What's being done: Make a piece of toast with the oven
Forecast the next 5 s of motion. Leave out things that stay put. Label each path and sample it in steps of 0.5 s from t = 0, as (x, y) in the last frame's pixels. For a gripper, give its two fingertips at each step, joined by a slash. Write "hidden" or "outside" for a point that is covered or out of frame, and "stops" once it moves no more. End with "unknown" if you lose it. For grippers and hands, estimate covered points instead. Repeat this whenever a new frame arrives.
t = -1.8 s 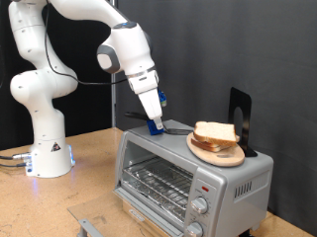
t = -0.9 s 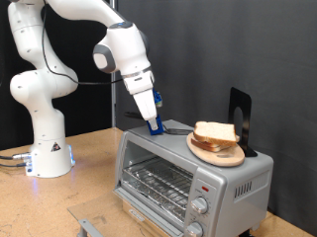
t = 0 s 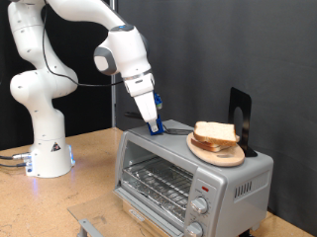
spatula with black handle and blue grip block: (158, 125) (158, 125) (159, 124) (158, 123) (157, 122) (157, 119) (154, 104) (150, 96) (134, 104) (119, 115) (123, 118)
gripper: (155, 129)/(153, 122) (156, 129)/(154, 122) (157, 129)/(155, 122) (157, 128)/(155, 123) (157, 127)/(156, 123) (159, 125)/(158, 121) (156, 105)/(155, 101) (152, 102)/(153, 97) (126, 108)/(132, 103) (109, 124)/(115, 119) (115, 124)/(122, 119)

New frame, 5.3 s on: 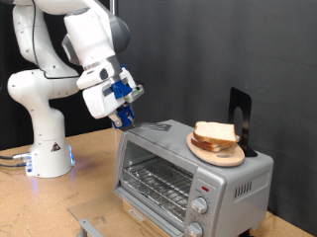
spatula with black handle and blue grip block: (129, 118) (136, 122) (144, 126) (152, 130) (153, 127) (151, 124) (150, 121) (152, 121) (154, 121) (157, 121) (161, 121)
gripper: (123, 123)/(129, 119) (133, 124)/(139, 119) (142, 132)/(148, 127) (146, 136)/(152, 131) (148, 134)/(153, 129) (145, 130)/(150, 125) (145, 127)/(150, 122) (146, 128)/(151, 123) (149, 128)/(153, 123) (151, 128)/(155, 123) (156, 128)/(160, 122)

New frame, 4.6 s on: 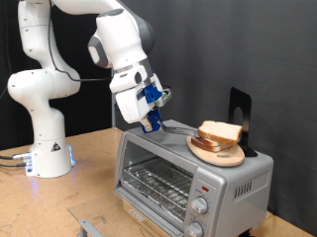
spatula with black handle and blue grip block: (158, 121) (162, 121) (167, 120) (173, 121) (177, 121) (180, 121) (184, 119) (178, 116) (165, 113) (154, 109) (132, 104)
slice of white bread: (220, 132) (221, 132) (220, 132) (221, 132) (221, 132) (221, 132) (222, 125) (215, 119) (203, 117) (191, 112) (167, 103)
gripper: (152, 128)/(156, 123) (157, 127)/(161, 122) (162, 127)/(166, 122) (168, 128)/(172, 122) (173, 128)/(177, 123) (176, 129)/(180, 123) (183, 126)/(186, 120) (177, 120)/(180, 114) (160, 120)/(164, 114) (154, 117)/(158, 111) (131, 110)/(132, 104)

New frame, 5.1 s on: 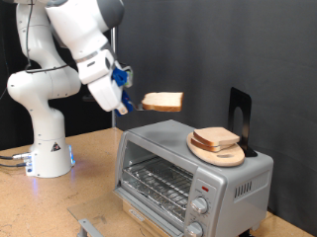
spatula with black handle and blue grip block: (127, 103) (98, 97) (87, 100) (66, 126) (60, 158) (68, 175) (89, 177) (102, 172) (111, 168) (111, 169) (106, 173)
slice of white bread: (162, 101) (136, 94) (127, 96) (108, 127) (100, 164) (107, 181) (125, 182) (136, 177) (144, 174) (149, 175) (151, 178)
gripper: (124, 110)/(124, 104) (93, 105)/(97, 99) (85, 107)/(88, 101) (63, 134)/(67, 128) (53, 167)/(59, 159) (62, 183)/(67, 174) (84, 184)/(87, 176) (100, 180)/(101, 172) (108, 173)/(110, 166) (118, 173)/(120, 166) (111, 180)/(113, 173)

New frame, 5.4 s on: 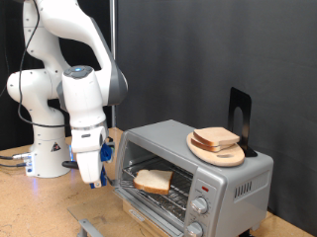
spatula with black handle and blue grip block: (103, 177) (106, 173) (111, 170) (111, 168) (101, 167) (90, 166) (91, 148) (102, 122) (124, 111) (148, 103) (166, 105)
slice of white bread: (153, 181) (157, 178) (161, 176) stops
gripper: (99, 183)/(101, 176) (101, 181)/(102, 174) (109, 174)/(110, 168) (110, 174)/(111, 168) (92, 174)/(94, 167) (80, 172)/(84, 164) (88, 156)/(91, 148) (93, 132)/(96, 124) (120, 119)/(121, 112) (148, 109)/(148, 103) (168, 106)/(167, 101)

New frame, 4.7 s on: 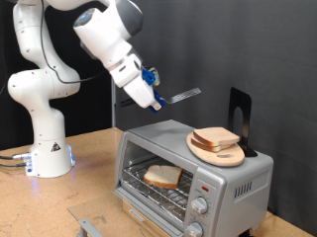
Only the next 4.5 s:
spatula with black handle and blue grip block: (158, 101) (171, 107) (171, 122) stops
gripper: (158, 106)/(157, 101) (170, 112)/(169, 108) (170, 127)/(169, 122) (170, 131)/(168, 121) (168, 124)/(165, 112) (167, 111)/(164, 99) (161, 108)/(159, 94) (154, 105)/(156, 90) (135, 97)/(137, 75) (129, 95)/(133, 71)

